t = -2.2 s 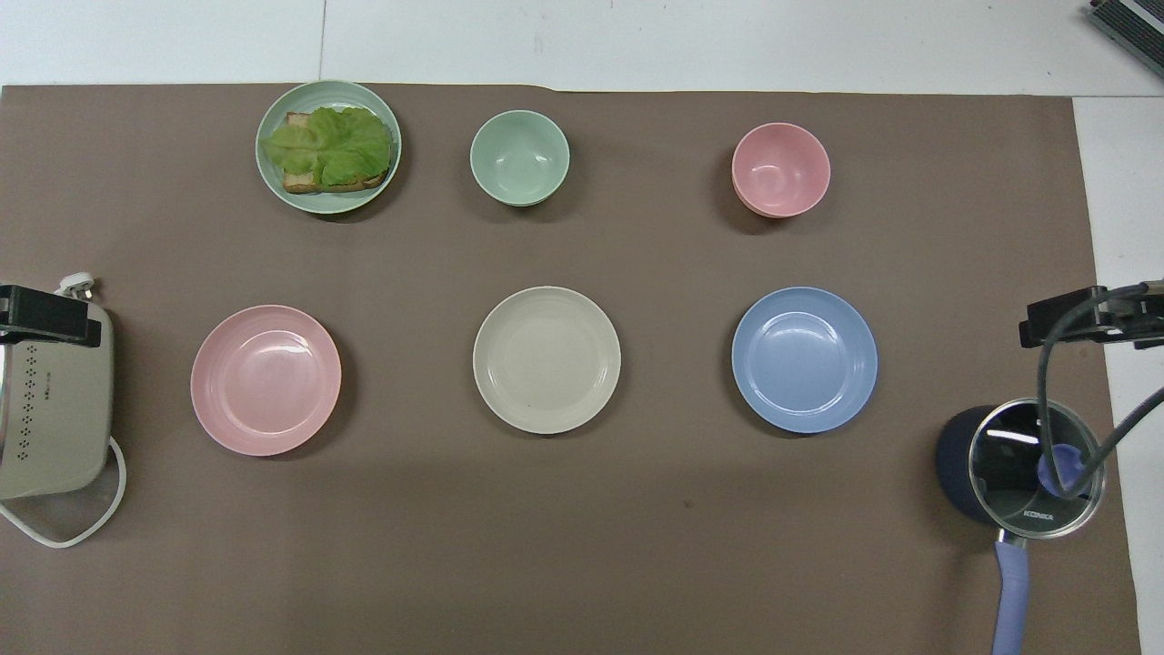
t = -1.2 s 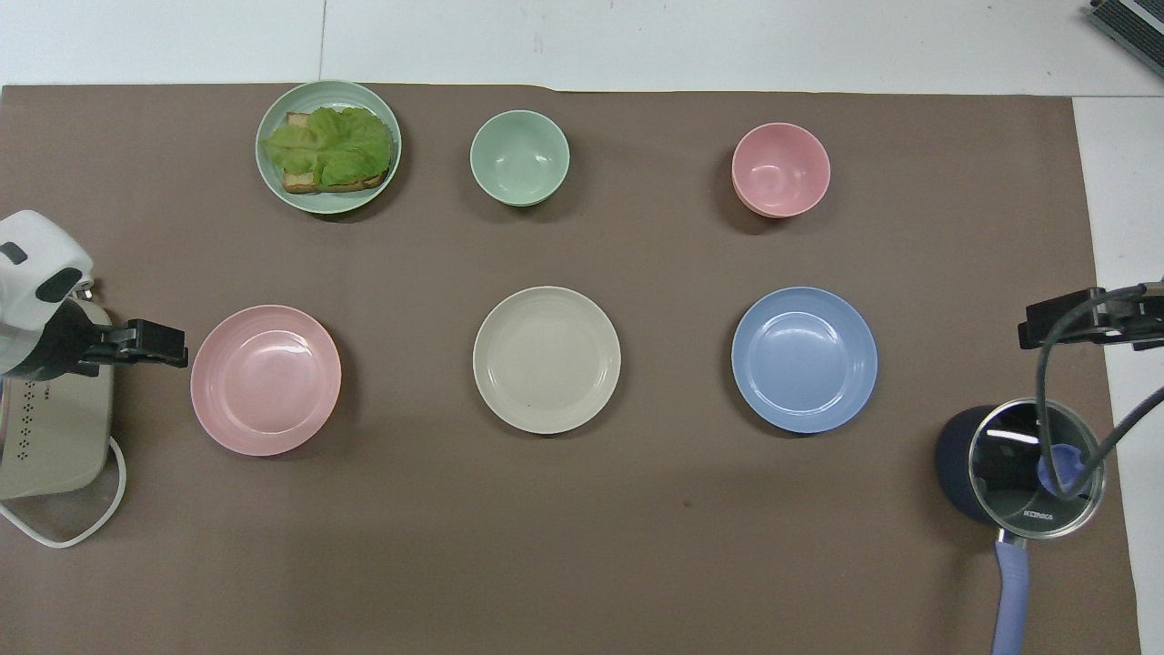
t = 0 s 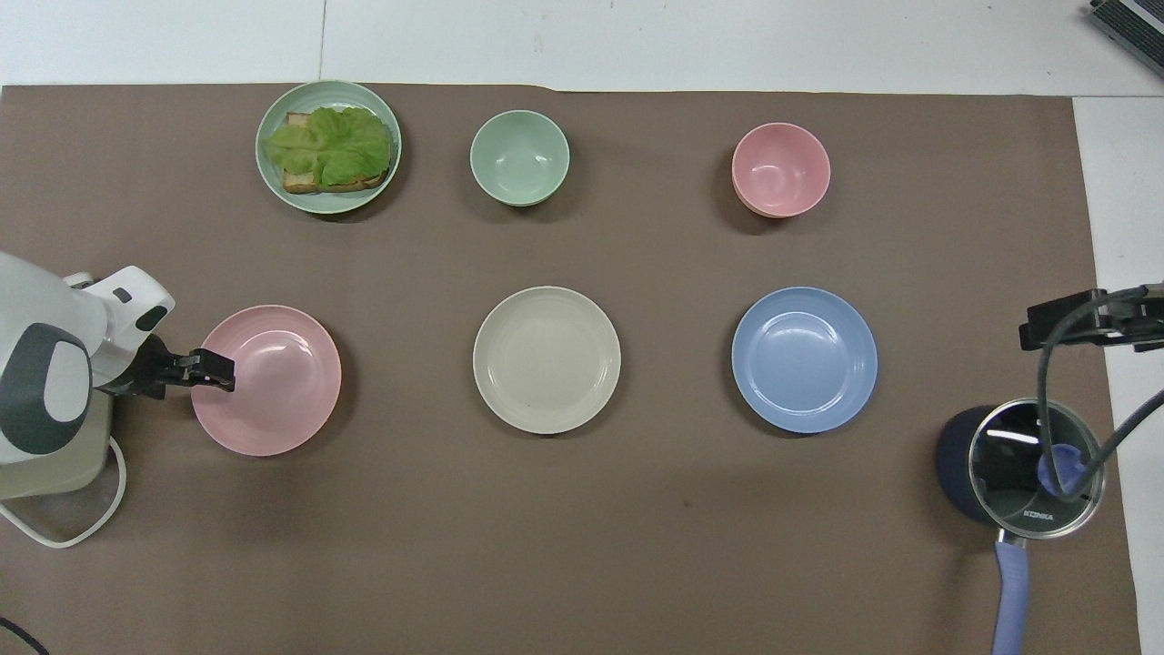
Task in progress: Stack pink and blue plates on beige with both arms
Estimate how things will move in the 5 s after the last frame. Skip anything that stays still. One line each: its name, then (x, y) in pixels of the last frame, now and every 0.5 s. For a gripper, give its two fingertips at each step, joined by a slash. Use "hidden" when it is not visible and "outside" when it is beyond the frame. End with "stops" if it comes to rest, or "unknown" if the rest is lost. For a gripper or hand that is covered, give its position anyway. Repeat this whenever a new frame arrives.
pink plate: (266, 378) (269, 378) (275, 389) (282, 383) (289, 375) (423, 380) (535, 357) stops
robot's left gripper: (225, 380)/(160, 388) (216, 392)/(187, 396) (204, 398)/(199, 399) (188, 389)/(184, 390) (273, 380)/(270, 381) (405, 379)/(401, 379) (471, 370)/(467, 370) (474, 365)/(469, 366) (482, 358)/(431, 372) (350, 326)/(278, 339) (224, 297)/(136, 302)
robot's right gripper: (1136, 338)/(1030, 337) (1136, 339)/(1030, 337) (1134, 341)/(1029, 339) (1134, 341)/(1029, 339) (1136, 342)/(1031, 340) (1136, 349)/(1031, 347) (1136, 350)/(1031, 348) (1136, 351)/(1031, 348) (1121, 333)/(1020, 330) (999, 317)/(921, 321) (927, 337)/(865, 350)

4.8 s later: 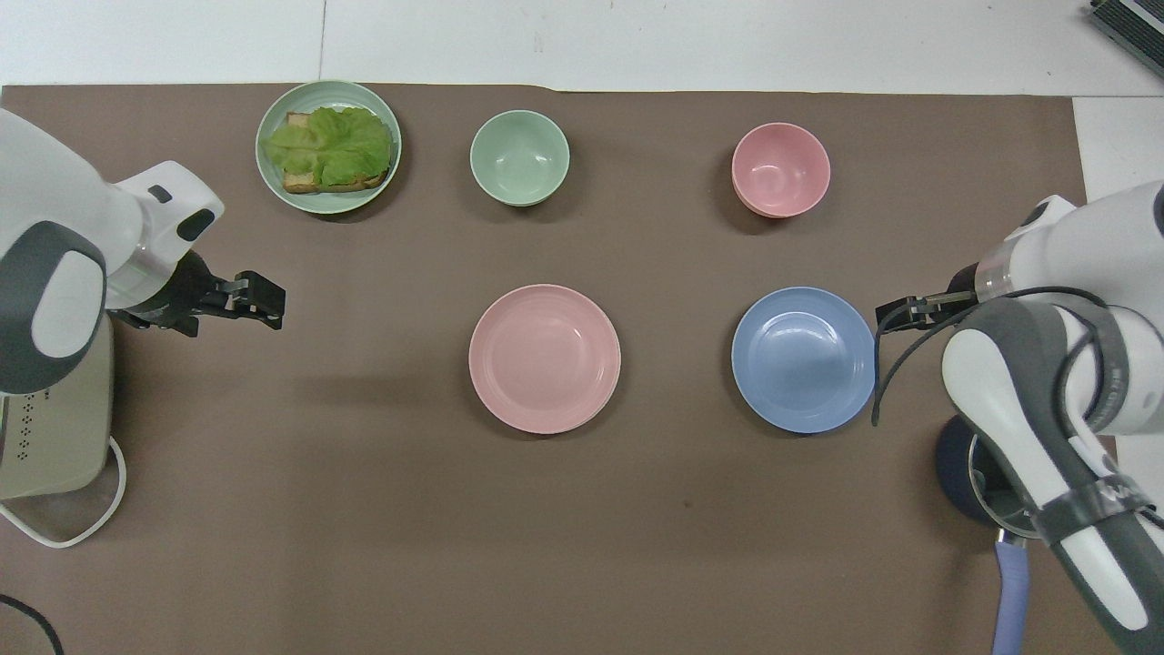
blue plate: (804, 358) (804, 358) (812, 369) (819, 369) (824, 351) (812, 334) (598, 338) (544, 345) (540, 352) stops
robot's left gripper: (255, 311)/(174, 318) (193, 292)/(97, 298) (171, 290)/(68, 295) (156, 290)/(49, 296) stops
robot's right gripper: (943, 322)/(876, 331) (918, 352)/(860, 367) (889, 363)/(872, 367) (882, 362)/(878, 363) (901, 334)/(898, 335) (835, 319)/(831, 320) (666, 345)/(662, 344) (620, 353)/(616, 352) (616, 360)/(612, 360) (637, 364)/(600, 359) (709, 317)/(641, 310)

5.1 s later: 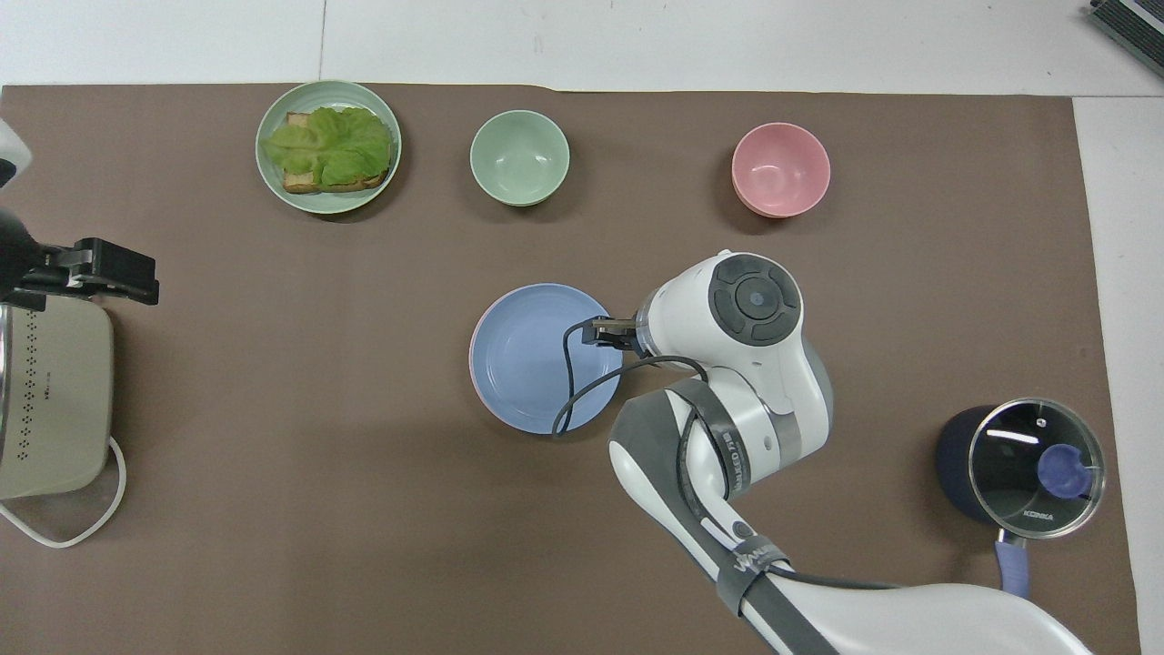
robot's right gripper: (729, 308)/(661, 300) (870, 287)/(793, 282) (1001, 307)/(916, 303) (1117, 307)/(1014, 307) (1130, 317)/(1024, 323) (1133, 331)/(1027, 337) stops

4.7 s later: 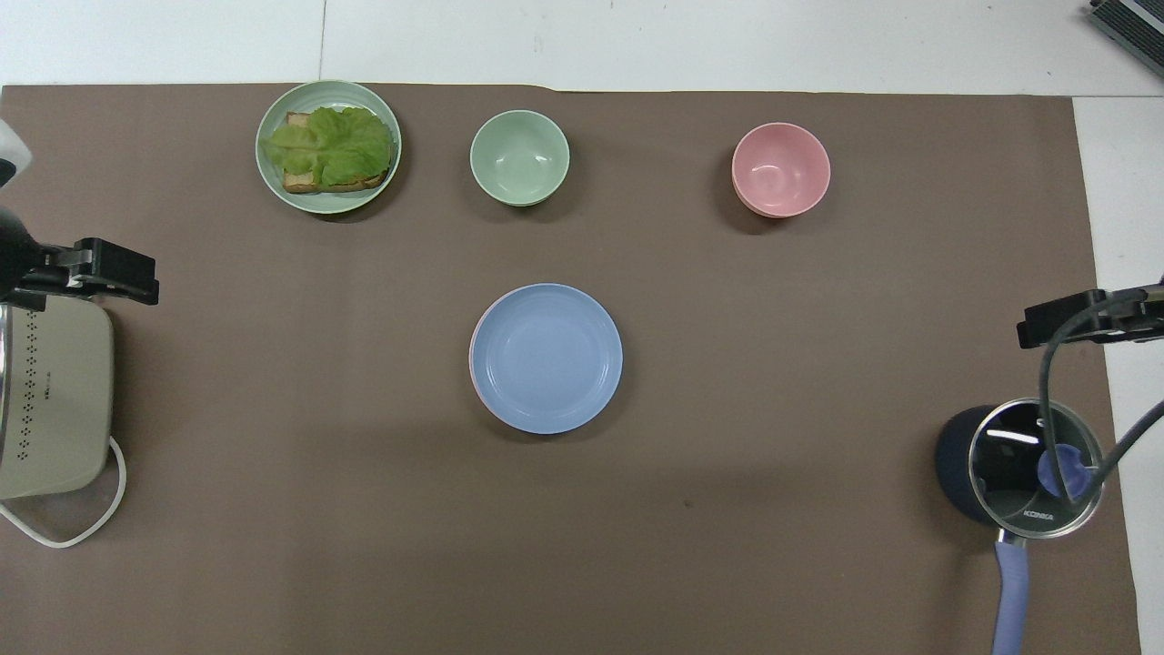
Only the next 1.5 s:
robot's right gripper: (1135, 329)/(1029, 334) (1135, 329)/(1028, 335) (1129, 339)/(1024, 344) (1118, 346)/(1015, 351)

